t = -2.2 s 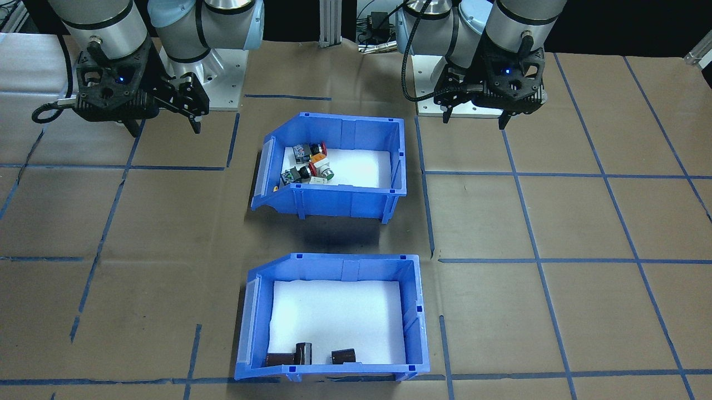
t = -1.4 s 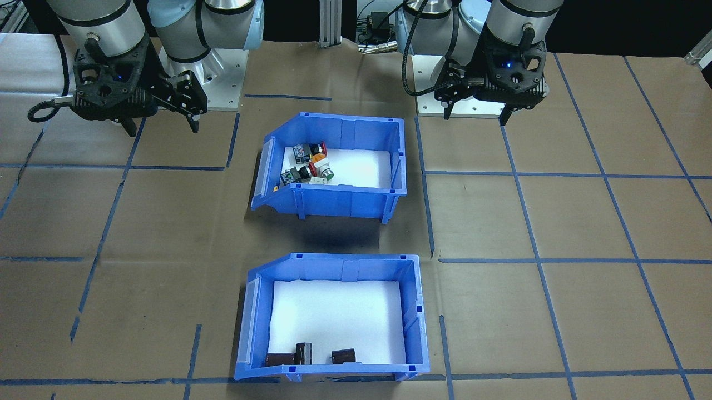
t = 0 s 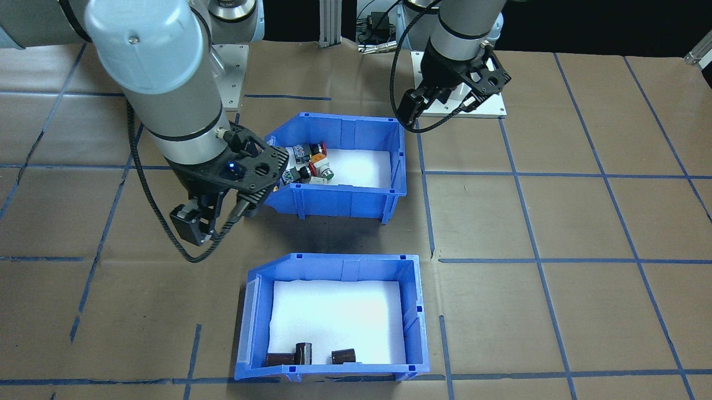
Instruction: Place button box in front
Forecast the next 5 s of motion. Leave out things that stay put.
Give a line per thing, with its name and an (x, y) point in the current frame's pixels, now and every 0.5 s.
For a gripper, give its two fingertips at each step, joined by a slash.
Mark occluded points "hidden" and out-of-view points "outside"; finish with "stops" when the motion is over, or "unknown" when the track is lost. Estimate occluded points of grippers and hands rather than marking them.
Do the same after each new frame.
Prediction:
blue bin with push buttons: (332, 167) (332, 167) (332, 167) (332, 167) (331, 165) (331, 163) (335, 167) (346, 179) (343, 226) (336, 285) (328, 330)
blue bin with black cylinders: (333, 317) (333, 317) (333, 317) (333, 317) (332, 320) (331, 323) (290, 332) (191, 347) (137, 323) (100, 284) (73, 249)
robot's left gripper: (440, 102)/(409, 127) (388, 82)/(373, 113) (363, 93)/(355, 122) (360, 106)/(354, 133) (352, 126)/(349, 144) (342, 134)/(342, 135) (329, 126)/(329, 126) (338, 136)/(338, 136) (357, 183)/(357, 183) (340, 264)/(340, 264) (318, 279)/(318, 279)
robot's right gripper: (246, 189)/(213, 236) (307, 208)/(295, 260) (352, 228)/(352, 276) (353, 240)/(356, 285) (351, 261)/(352, 277) (351, 269)/(351, 273) (331, 276)/(331, 279) (233, 295)/(232, 299) (112, 283)/(111, 287) (70, 228)/(69, 232) (89, 192)/(88, 195)

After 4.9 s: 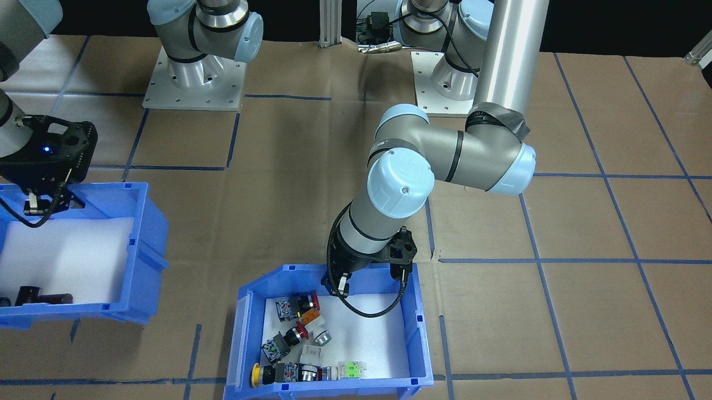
blue bin with push buttons: (329, 331) (322, 328) (314, 325) stops
blue bin with black cylinders: (70, 253) (83, 234) (96, 215) (135, 203) (182, 193) (229, 183) (260, 180) (284, 179) (293, 181) stops
robot's left gripper: (322, 280)/(322, 280) (312, 268)/(311, 276) (323, 263)/(318, 294) (340, 252)/(333, 285) (407, 195)/(381, 229) (487, 161)/(442, 175) (540, 153)/(490, 152) (539, 150)/(486, 147) (514, 142)/(460, 140) (503, 141)/(450, 136) (501, 141)/(448, 137)
robot's right gripper: (85, 196)/(84, 200) (97, 184)/(96, 188) (109, 170)/(109, 174) (136, 147)/(135, 150) (177, 133)/(177, 137) (241, 135)/(241, 139) (297, 141)/(296, 144) (307, 137)/(306, 147) (308, 123)/(305, 152) (304, 112)/(299, 142) (283, 105)/(267, 137)

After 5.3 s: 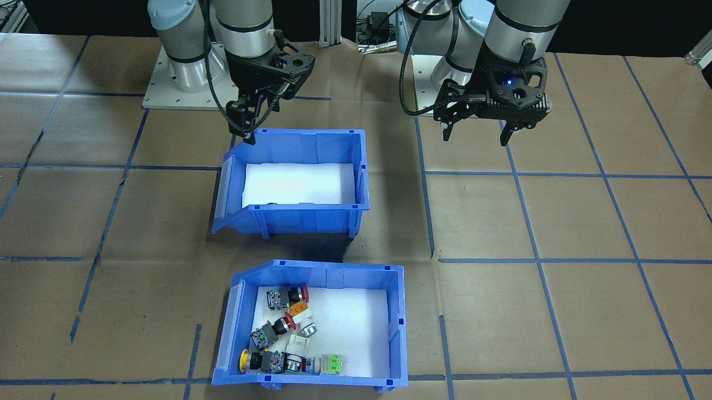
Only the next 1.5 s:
robot's right gripper: (260, 117)/(227, 146) (220, 124)/(168, 140) (196, 131)/(138, 134) (189, 138)/(132, 138)

